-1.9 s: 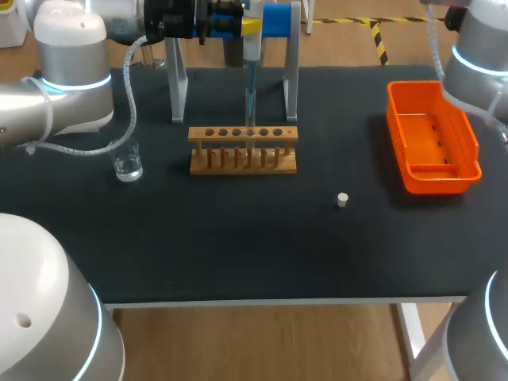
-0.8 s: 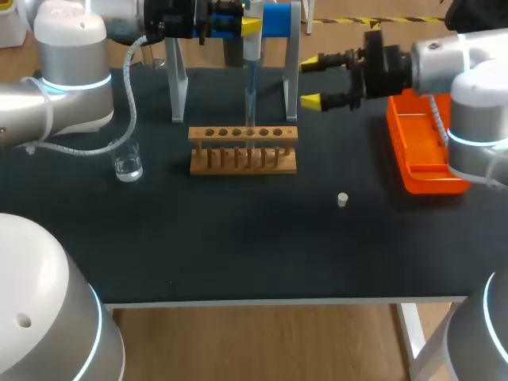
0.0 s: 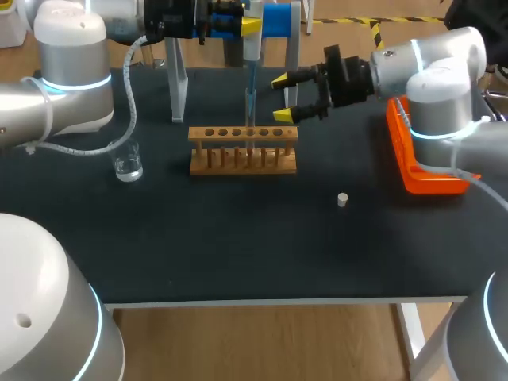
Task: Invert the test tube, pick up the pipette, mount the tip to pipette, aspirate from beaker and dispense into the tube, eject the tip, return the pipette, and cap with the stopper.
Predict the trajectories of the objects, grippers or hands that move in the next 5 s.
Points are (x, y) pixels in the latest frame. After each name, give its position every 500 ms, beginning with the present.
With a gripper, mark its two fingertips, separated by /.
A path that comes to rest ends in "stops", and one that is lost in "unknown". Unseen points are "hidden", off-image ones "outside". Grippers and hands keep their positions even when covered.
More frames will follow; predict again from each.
robot's right gripper: (272, 115)/(270, 88) (257, 119)/(256, 93) (244, 123)/(243, 96) (236, 126)/(237, 98) (231, 129)/(233, 100) stops

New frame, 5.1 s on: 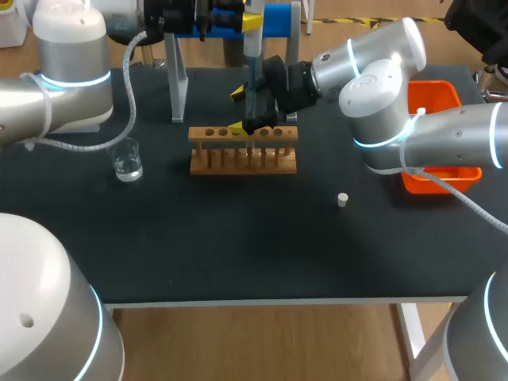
white and blue pipette: (253, 29) (255, 22) (257, 14) (260, 7) (255, 2) (232, 40) (233, 86) (245, 101) (249, 100) stops
robot's left gripper: (263, 9)/(263, 17) (265, 2)/(266, 11) outside/(270, 1) outside outside (241, 11)/(243, 21) (242, 67)/(245, 77) (253, 80)/(258, 90) (258, 79)/(261, 88) stops
robot's right gripper: (228, 129)/(229, 101) (228, 129)/(229, 101) (228, 129)/(229, 101) (228, 129)/(229, 101) (228, 129)/(229, 101) (228, 129)/(229, 101) (228, 129)/(229, 101) (228, 129)/(229, 101) (228, 129)/(229, 101) (238, 127)/(240, 100) (264, 125)/(266, 98)

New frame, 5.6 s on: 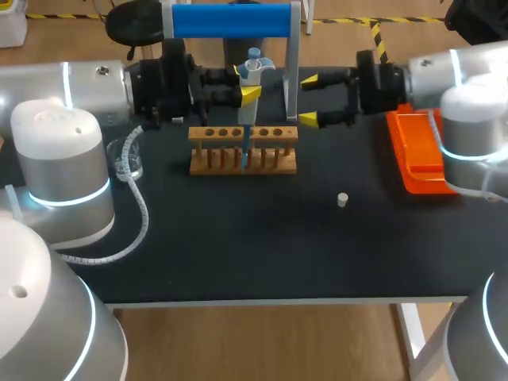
robot's right gripper: (296, 118)/(298, 89) (317, 125)/(314, 93) (307, 129)/(301, 96) (280, 121)/(275, 96) (260, 120)/(256, 93) (252, 119)/(247, 91) (243, 117)/(238, 91) (237, 114)/(233, 93) (235, 109)/(232, 97) stops

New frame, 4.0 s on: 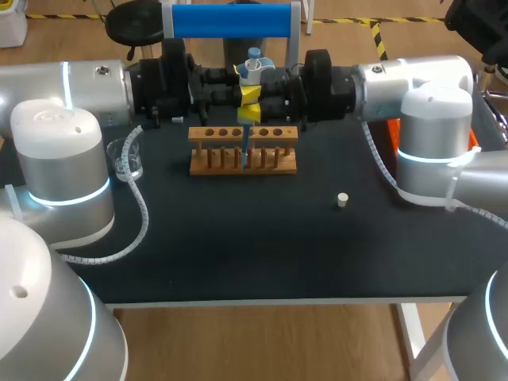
white and blue pipette: (249, 99) (250, 98) (251, 97) (263, 95) (302, 88) (335, 80) (339, 78) (362, 71) (418, 55) (459, 47) (477, 51)
robot's left gripper: (257, 77)/(260, 86) (257, 76)/(260, 86) (258, 76)/(261, 86) (254, 65)/(265, 98) stops
robot's right gripper: (235, 109)/(232, 97) (234, 108)/(233, 98) (236, 108)/(234, 98) (246, 107)/(244, 98) (291, 98)/(288, 89) (327, 88)/(323, 80) (327, 88)/(322, 80) (347, 82)/(343, 73) (410, 61)/(406, 51) (454, 54)/(450, 44) (468, 58)/(463, 49)

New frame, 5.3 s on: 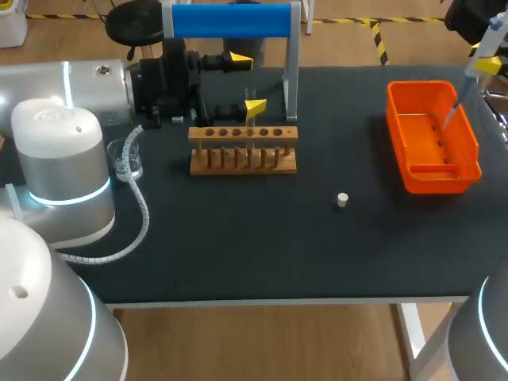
robot's left gripper: (253, 64)/(266, 100) (253, 64)/(266, 100) (253, 64)/(266, 100) (253, 64)/(266, 100) (253, 64)/(266, 100) (253, 64)/(266, 100) (275, 50)/(292, 84) (323, 26)/(342, 59) (383, 11)/(401, 45) (404, 18)/(410, 28) (409, 23)/(409, 23)

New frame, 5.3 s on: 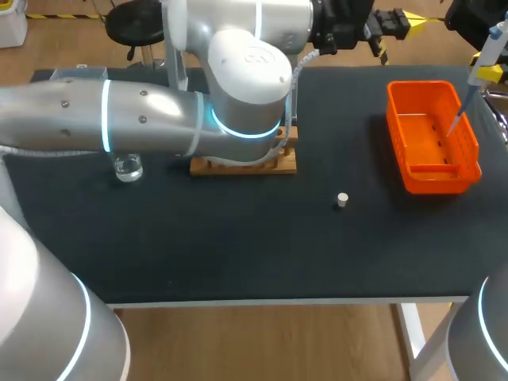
robot's left gripper: (424, 23)/(424, 23) (456, 19)/(456, 19) (475, 16)/(475, 16) (489, 15)/(489, 15) (501, 15)/(501, 15) (502, 18)/(502, 18) (504, 19)/(504, 19) (505, 21)/(505, 21) (505, 23)/(505, 23) (503, 26)/(503, 26) (500, 29)/(500, 29)

